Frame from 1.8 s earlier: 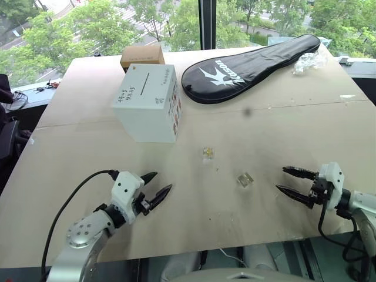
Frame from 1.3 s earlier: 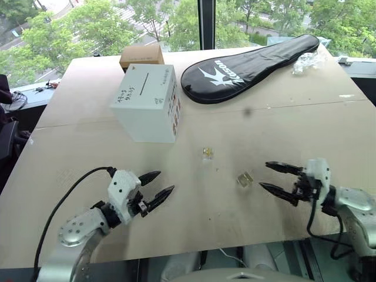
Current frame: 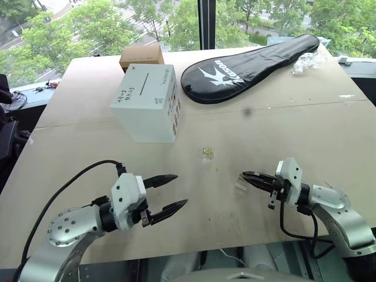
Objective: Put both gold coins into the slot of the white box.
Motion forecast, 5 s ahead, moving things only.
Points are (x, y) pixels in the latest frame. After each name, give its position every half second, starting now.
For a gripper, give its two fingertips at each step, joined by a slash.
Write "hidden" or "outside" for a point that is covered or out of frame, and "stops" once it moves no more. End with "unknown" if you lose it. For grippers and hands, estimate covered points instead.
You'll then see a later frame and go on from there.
gold coin: (243, 178) (232, 130) (219, 77) (214, 81) (211, 83) (209, 84) (208, 85) (207, 87) (206, 89) (205, 90) (175, 83)
left gripper: (178, 176)/(188, 200) (182, 130)/(189, 142) (186, 75)/(190, 72) (198, 77)/(203, 74) (202, 79)/(206, 77) (205, 85)/(208, 83) (204, 88)/(206, 87) (203, 90)/(205, 89) (202, 91)/(204, 90) (201, 92)/(203, 92) (172, 84)/(175, 85)
right gripper: (242, 173)/(240, 176) (234, 121)/(233, 124) (224, 65)/(222, 67) (218, 68)/(216, 70) (216, 69)/(213, 72) (214, 70)/(211, 72) (213, 70)/(210, 72) (213, 69)/(210, 73) (213, 67)/(210, 75) (214, 66)/(210, 76) (237, 80)/(230, 95)

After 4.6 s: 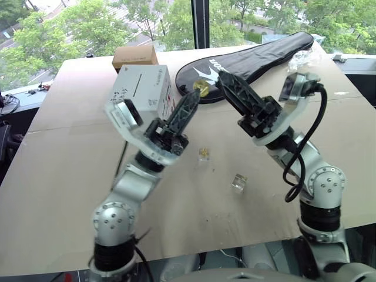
gold coin: (201, 89) (169, 82) (131, 79) (133, 81) (136, 84) (132, 84) (130, 86) (131, 86) (133, 87) hidden hidden
left gripper: (197, 90)/(199, 90) (166, 83)/(168, 83) (129, 79)/(133, 79) (132, 82)/(136, 83) (136, 86)/(139, 86) (132, 85)/(135, 86) (130, 87)/(134, 88) (131, 87)/(135, 88) (133, 86)/(137, 87) (133, 82)/(143, 82) (133, 78)/(148, 78)
right gripper: (221, 71)/(216, 83) (241, 82)/(234, 98) (256, 89)/(248, 109) (255, 83)/(248, 103) (254, 77)/(248, 97) (260, 75)/(252, 94) (261, 75)/(253, 93) (261, 74)/(253, 93) (259, 76)/(251, 96) (259, 79)/(251, 98) (260, 81)/(251, 100)

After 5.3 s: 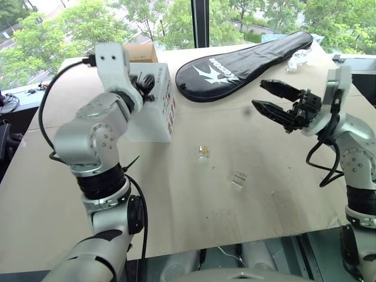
gold coin: (204, 151) (197, 151) (200, 150) (198, 150) (193, 145) (175, 121) (173, 118) (171, 115) (152, 91) (126, 69) (125, 85)
clear plastic coin stand: (239, 180) (233, 180) stops
clear plastic coin stand: (204, 153) (197, 153) (200, 153) (197, 153) stops
left gripper: (133, 75)/(152, 75) (143, 135)/(155, 147) (137, 164)/(148, 175) (138, 161)/(149, 173) (139, 154)/(150, 165) (142, 117)/(150, 120) (150, 109)/(157, 111) (159, 102)/(164, 101) (147, 75)/(150, 74) (123, 57)/(126, 56) (124, 79)/(128, 79)
right gripper: (260, 83)/(251, 101) (217, 126)/(207, 142) (203, 138)/(191, 154) (201, 143)/(192, 155) (194, 143)/(192, 146) (177, 119)/(175, 122) (176, 115)/(173, 119) (175, 112)/(172, 115) (189, 109)/(185, 116) (215, 99)/(208, 114) (218, 89)/(213, 108)

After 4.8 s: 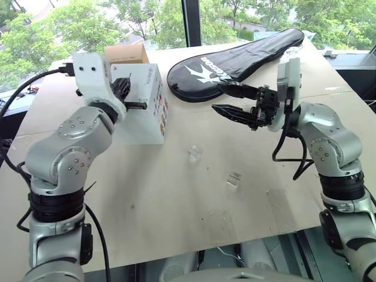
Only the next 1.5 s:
left gripper: (126, 79)/(129, 79) (122, 79)/(125, 79) (129, 96)/(140, 101) (137, 113)/(154, 122)
right gripper: (217, 86)/(211, 106) (220, 93)/(214, 111) (232, 106)/(227, 123) (244, 120)/(240, 135)

